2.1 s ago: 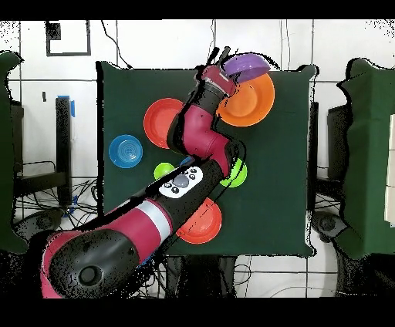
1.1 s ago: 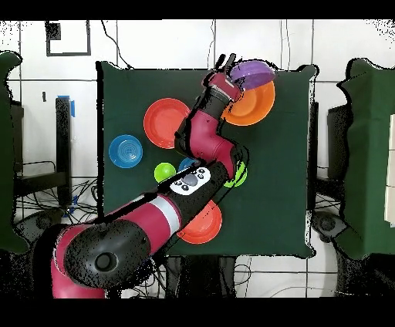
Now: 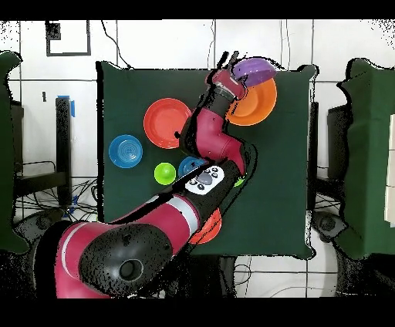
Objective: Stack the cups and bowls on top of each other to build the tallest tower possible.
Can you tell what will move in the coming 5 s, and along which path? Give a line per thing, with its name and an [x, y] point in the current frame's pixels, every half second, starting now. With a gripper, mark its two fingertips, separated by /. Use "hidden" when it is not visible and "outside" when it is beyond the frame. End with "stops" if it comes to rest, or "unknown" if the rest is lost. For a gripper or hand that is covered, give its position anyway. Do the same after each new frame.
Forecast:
purple bowl: [254, 73] [253, 73] [252, 77] [252, 79] [248, 86] [244, 97] stops
gripper: [239, 53]/[248, 62] [241, 55]/[249, 64] [243, 60]/[251, 70] [245, 63]/[252, 73] [244, 64]/[250, 74] [246, 68]/[251, 79] [242, 72]/[247, 84] [236, 86]/[240, 98] [230, 101]/[234, 113] [224, 93]/[228, 106] [218, 86]/[222, 99]

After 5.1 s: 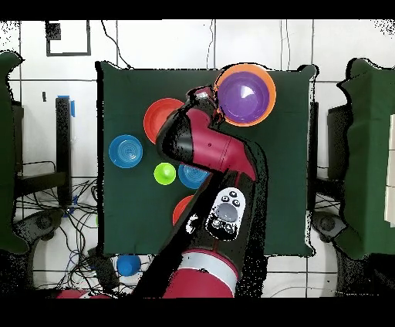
gripper: [216, 86]/[221, 98] [198, 90]/[202, 103] [181, 96]/[187, 108] [182, 99]/[187, 111] [186, 107]/[190, 119] [185, 119]/[190, 129] [194, 123]/[200, 133] [200, 124]/[206, 134] [199, 123]/[205, 133] [197, 122]/[203, 132] [193, 122]/[199, 131]

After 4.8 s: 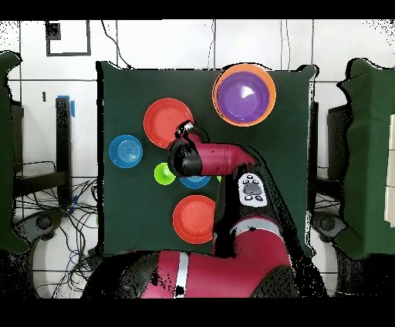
gripper: [193, 122]/[199, 132] [193, 118]/[200, 128] [191, 116]/[198, 126] [184, 120]/[191, 129] [182, 124]/[190, 133] [184, 130]/[192, 140] [191, 133]/[197, 143] [194, 137]/[200, 148] [193, 142]/[198, 152] [189, 146]/[194, 156] [174, 146]/[179, 157]

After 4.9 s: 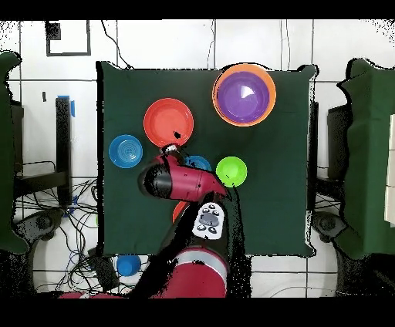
gripper: [171, 146]/[176, 157] [164, 145]/[169, 156] [164, 145]/[168, 156] [164, 148]/[168, 159] [159, 152]/[163, 163] [161, 150]/[165, 161] [161, 150]/[166, 160] [162, 152]/[166, 163] [162, 153]/[166, 164] [161, 154]/[166, 165] [155, 161]/[160, 172]

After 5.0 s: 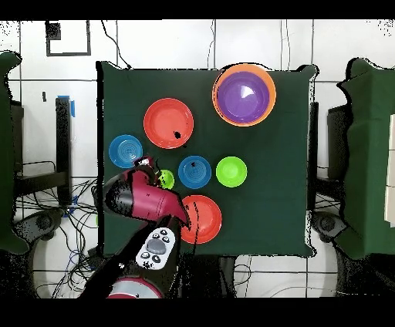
gripper: [157, 159]/[161, 170] [156, 163]/[160, 174] [158, 166]/[162, 177] [160, 165]/[164, 176] [169, 157]/[173, 169] [182, 146]/[185, 158] [189, 146]/[192, 157] [203, 145]/[206, 156] [206, 146]/[209, 157] [204, 148]/[207, 158] [201, 151]/[204, 162]

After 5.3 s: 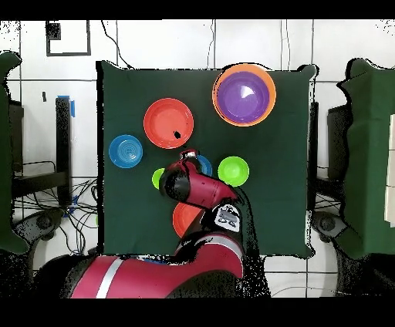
blue bowl: [196, 171] [196, 172] [197, 174] [199, 178] [200, 180] hidden hidden [192, 167] [214, 147] [240, 122] [244, 106]
gripper: [198, 153]/[201, 163] [192, 154]/[196, 164] [189, 159]/[193, 169] [191, 165]/[191, 166] [193, 166]/[193, 166] [194, 164]/[194, 164] [192, 162]/[192, 162] [194, 146]/[194, 146] [217, 126]/[217, 126] [243, 99]/[243, 99] [247, 83]/[247, 83]

